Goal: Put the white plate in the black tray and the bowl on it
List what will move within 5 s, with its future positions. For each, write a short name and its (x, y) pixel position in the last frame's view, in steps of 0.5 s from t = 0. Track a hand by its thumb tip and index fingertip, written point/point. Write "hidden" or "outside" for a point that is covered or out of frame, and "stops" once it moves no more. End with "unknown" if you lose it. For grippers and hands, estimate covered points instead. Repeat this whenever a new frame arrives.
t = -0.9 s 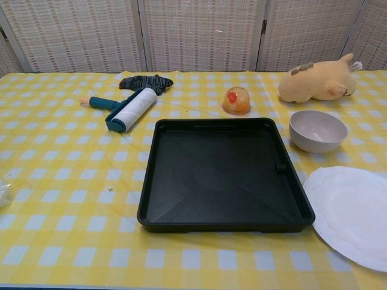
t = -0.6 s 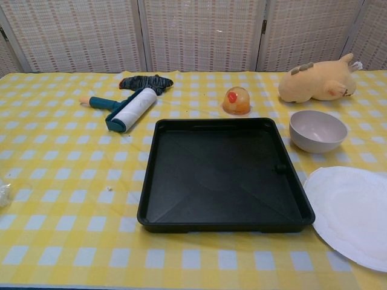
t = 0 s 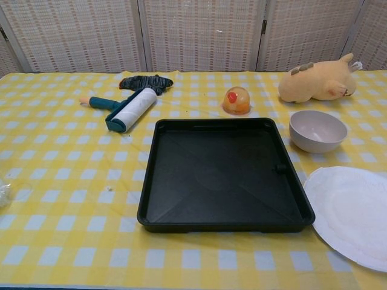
white paper plate: (370, 218) (370, 218) (370, 218) (369, 216) (371, 205) (368, 147) (297, 132) (235, 147) (213, 155) (208, 161) (206, 165)
robot hand: outside outside (386, 211)/(384, 182) (386, 204)/(376, 179) outside outside (323, 138)/(326, 134) (269, 150)/(270, 146) (243, 163)/(224, 142) (252, 171)/(219, 128) (296, 161)/(262, 113)

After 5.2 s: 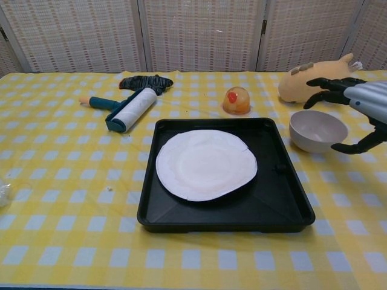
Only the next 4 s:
beige bowl: (318, 131) (318, 131) (316, 129) (299, 111) (233, 123) (210, 149) stops
robot hand: (331, 146)/(304, 108) (349, 152)/(334, 132) (327, 146)/(323, 137) (315, 128)/(313, 119) (248, 143)/(250, 130) (231, 163)/(227, 156) (245, 164)/(216, 133) (285, 149)/(250, 100) outside

